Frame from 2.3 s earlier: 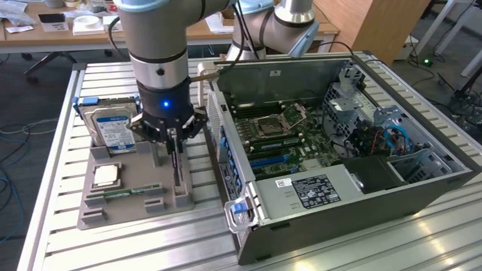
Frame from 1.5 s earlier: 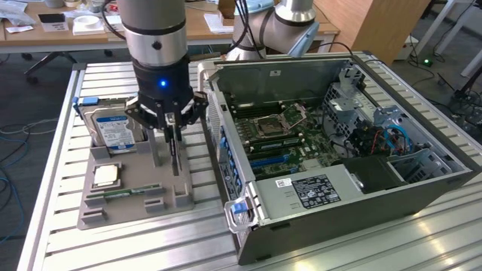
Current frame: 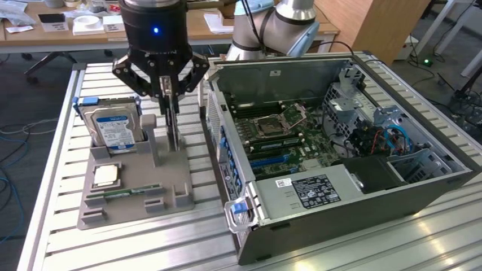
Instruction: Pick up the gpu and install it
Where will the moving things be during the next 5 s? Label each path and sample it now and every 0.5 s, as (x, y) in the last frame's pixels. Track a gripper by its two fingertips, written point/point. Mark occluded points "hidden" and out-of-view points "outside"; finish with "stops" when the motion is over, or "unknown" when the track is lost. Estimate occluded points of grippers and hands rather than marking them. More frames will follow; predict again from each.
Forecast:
graphics card: (170, 113) (169, 107) (168, 101) (168, 95) (172, 92) (180, 91) (188, 90) (196, 89) (205, 88) (217, 86) (228, 85)
gripper: (175, 110)/(165, 111) (174, 100)/(164, 101) (173, 92)/(162, 93) (173, 89)/(162, 90) (173, 89)/(162, 90) (177, 89)/(166, 90) (185, 88)/(175, 89) (195, 87)/(185, 88) (207, 86)/(197, 87) (218, 85)/(208, 86) (230, 84)/(220, 85)

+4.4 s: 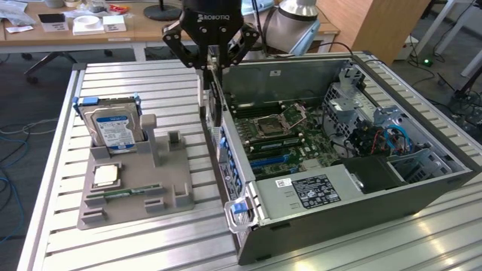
graphics card: (215, 87) (225, 85) (236, 84) (248, 84) (259, 83) (270, 81) (280, 80) (291, 79) (303, 78) (314, 77) (325, 76)
gripper: (216, 85)/(206, 86) (227, 84)/(218, 85) (239, 83)/(229, 84) (250, 82)/(241, 83) (261, 81)/(252, 82) (272, 80)/(263, 81) (284, 79)/(275, 80) (295, 78)/(287, 78) (306, 77)/(298, 77) (317, 76)/(309, 76) (327, 75)/(319, 75)

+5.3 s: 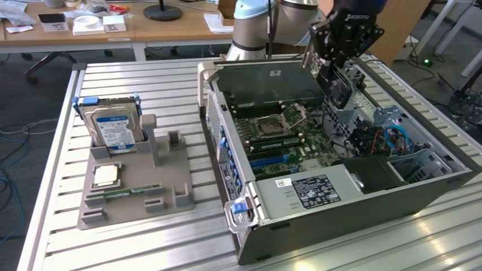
graphics card: (331, 75) (340, 74) (345, 73) stops
gripper: (333, 74)/(326, 75) (343, 73)/(336, 73) (350, 72)/(343, 73) stops

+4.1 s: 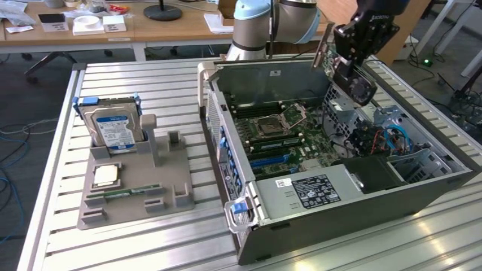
graphics card: (348, 72) (347, 72) (345, 72) (344, 72) (343, 72) (342, 72) (341, 73) stops

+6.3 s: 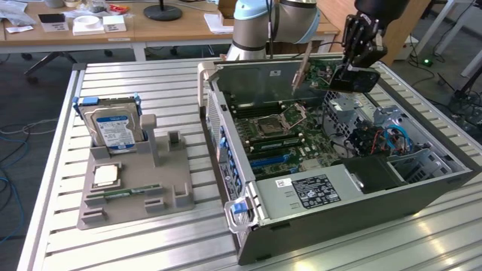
graphics card: (336, 75) (336, 75) (335, 76) (335, 76) (335, 76) (334, 78) (331, 81) (328, 84) (323, 88) (318, 92) (313, 96)
gripper: (343, 73)/(346, 77) (343, 73)/(346, 78) (343, 73)/(346, 78) (342, 73)/(347, 78) (343, 73)/(347, 78) (342, 74)/(346, 79) (339, 77)/(343, 82) (334, 81)/(339, 86) (330, 85)/(334, 89) (324, 88)/(328, 93) (319, 92)/(323, 97)

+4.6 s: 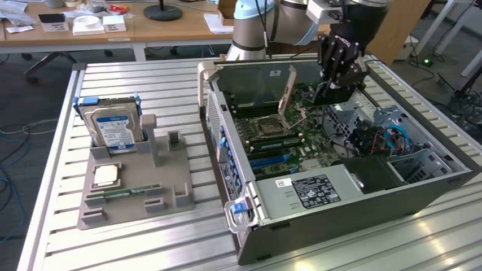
graphics card: (317, 93) (312, 96) (308, 100) (303, 104) (299, 107) (296, 110) (295, 112) (293, 114) (292, 116) stops
gripper: (323, 89)/(327, 94) (318, 93)/(322, 98) (313, 96)/(317, 101) (308, 100)/(312, 105) (306, 103)/(309, 108) (304, 106)/(307, 112) (301, 109)/(305, 115) (299, 112)/(303, 117) (299, 113)/(303, 118) stops

